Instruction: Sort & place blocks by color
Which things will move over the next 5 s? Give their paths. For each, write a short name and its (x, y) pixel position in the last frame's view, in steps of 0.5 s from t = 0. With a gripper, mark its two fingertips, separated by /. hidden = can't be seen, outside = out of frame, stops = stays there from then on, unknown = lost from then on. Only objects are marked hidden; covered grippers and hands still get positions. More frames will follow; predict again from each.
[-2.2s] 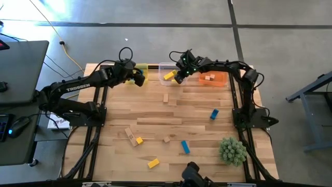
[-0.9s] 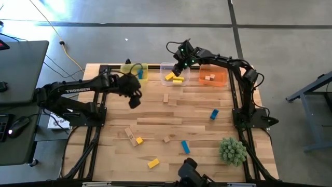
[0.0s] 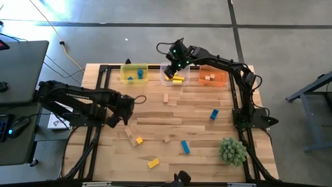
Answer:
long wooden block: (131, 137) (131, 137) (131, 137) (131, 137) (131, 137) hidden hidden hidden hidden (148, 83) (149, 76)
robot's left gripper: (127, 113)/(122, 120) (128, 121)/(122, 127) (130, 126)/(124, 131) (130, 127)/(125, 132) (130, 128)/(126, 132) (128, 129)/(126, 131) (126, 126)/(124, 128) (127, 117)/(126, 120) (134, 101)/(133, 104) (142, 81)/(143, 85) (143, 75)/(144, 78)
robot's right gripper: (166, 72)/(168, 69) (163, 77)/(166, 74) (163, 79)/(165, 76) (163, 81)/(166, 78) (165, 83)/(167, 80) (165, 83)/(168, 80) (165, 82)/(168, 79) (165, 80)/(169, 76) (165, 79)/(168, 76) (158, 73)/(161, 71) (154, 76)/(157, 73)

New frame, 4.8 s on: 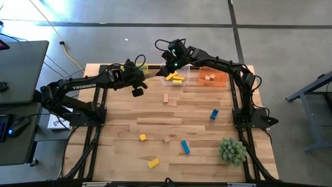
long wooden block: (149, 75) (150, 76) (151, 75) (157, 74) (168, 71) (183, 65) (197, 66) (209, 67) (212, 71) (212, 73) (208, 76)
robot's left gripper: (141, 76)/(142, 79) (145, 75)/(146, 79) (145, 74)/(146, 77) (144, 72)/(147, 79) (142, 69)/(146, 77) (140, 67)/(145, 74) (142, 65)/(146, 72) stops
robot's right gripper: (156, 75)/(159, 73) (153, 75)/(157, 72) (154, 76)/(155, 75) (158, 75)/(158, 74) (167, 72)/(168, 72) (180, 62)/(181, 61) (198, 62)/(198, 62) (209, 69)/(210, 69) (212, 72)/(213, 72) stops

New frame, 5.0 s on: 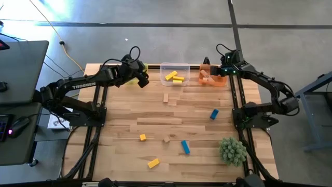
robot's left gripper: (141, 63)/(146, 70) (141, 66)/(146, 73) (141, 74)/(145, 81) (139, 84)/(143, 90) (141, 87)/(144, 94) (142, 90)/(145, 97) stops
robot's right gripper: (210, 71)/(214, 72) (204, 74)/(206, 75) (195, 87)/(197, 88) (188, 100)/(190, 101) (184, 109)/(185, 109) (181, 125)/(185, 123) (183, 141)/(187, 138) (185, 147)/(189, 144) (184, 150)/(188, 147) (183, 150)/(189, 146) (186, 150)/(191, 147)

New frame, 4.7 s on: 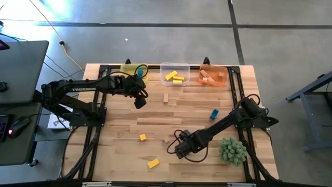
robot's left gripper: (142, 90)/(145, 97) (141, 90)/(146, 96) (142, 91)/(146, 97) (144, 94)/(147, 100) (145, 94)/(148, 98) (148, 89)/(152, 91) (151, 80)/(155, 80) (158, 77)/(162, 76) (160, 75)/(163, 75) stops
robot's right gripper: (183, 150)/(189, 147) (187, 148)/(190, 147) (187, 145)/(189, 144) (178, 132)/(180, 131) (167, 117)/(168, 115) (163, 100)/(165, 98) (164, 85)/(164, 83) (164, 80)/(165, 77) (165, 78)/(166, 75) stops

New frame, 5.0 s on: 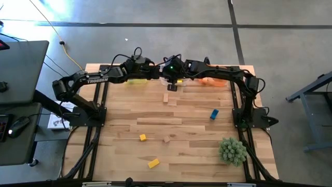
robot's left gripper: (162, 74)/(163, 74) (160, 75)/(161, 75) (149, 72)/(150, 72) (138, 69)/(139, 69) (134, 68)/(136, 69) (132, 68)/(135, 71) (134, 71)/(138, 74) (133, 76)/(137, 80) (128, 82)/(132, 85) stops
robot's right gripper: (166, 77)/(166, 73) (165, 77)/(166, 73) (165, 76)/(167, 72) (161, 75)/(164, 73) (159, 81)/(162, 79) (158, 89)/(161, 87) (154, 98)/(158, 96) (151, 111)/(154, 108) (161, 119)/(164, 116) (166, 131)/(169, 127) (166, 136)/(169, 132)

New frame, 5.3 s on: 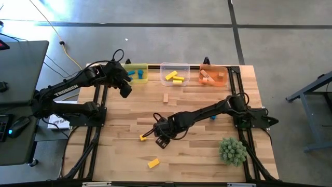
robot's left gripper: (127, 83)/(131, 87) (127, 83)/(130, 87) (127, 83)/(130, 87) (127, 83)/(130, 87) (127, 83)/(130, 87) (127, 79)/(130, 83) (131, 71)/(135, 76) (130, 68)/(134, 73) stops
robot's right gripper: (164, 139)/(168, 134) (164, 142)/(170, 136) (164, 142)/(169, 138) (166, 139)/(168, 137) (166, 118)/(168, 115) (171, 93)/(173, 90) (181, 72)/(184, 70) (200, 74)/(202, 72) (207, 76)/(210, 75) (208, 75)/(211, 75) (207, 76)/(213, 76)

